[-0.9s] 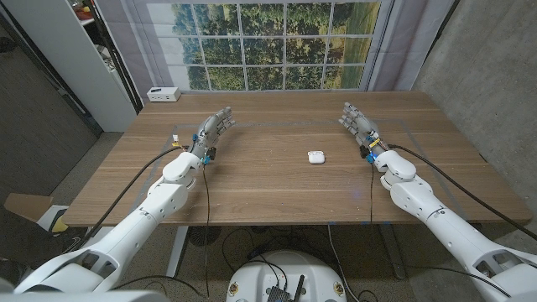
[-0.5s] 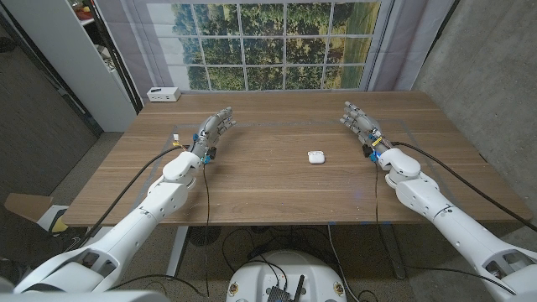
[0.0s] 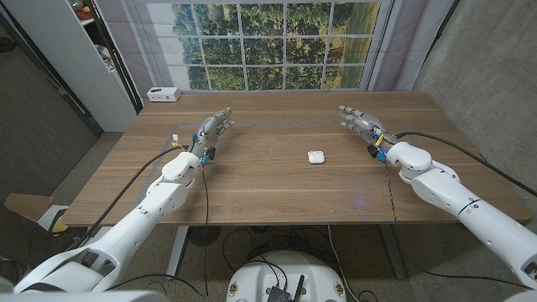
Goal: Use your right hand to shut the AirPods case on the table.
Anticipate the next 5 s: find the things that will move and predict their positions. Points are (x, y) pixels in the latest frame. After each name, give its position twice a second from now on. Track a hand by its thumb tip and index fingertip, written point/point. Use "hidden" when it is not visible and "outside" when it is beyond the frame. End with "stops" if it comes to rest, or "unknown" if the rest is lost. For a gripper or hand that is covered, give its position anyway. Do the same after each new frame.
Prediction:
right hand: (341, 123)/(340, 107) (335, 133)/(334, 119) (330, 142)/(327, 130) (323, 151)/(321, 140) (321, 155)/(316, 148) (320, 156)/(314, 150) (319, 156)/(313, 151) (320, 157)/(314, 152) stops

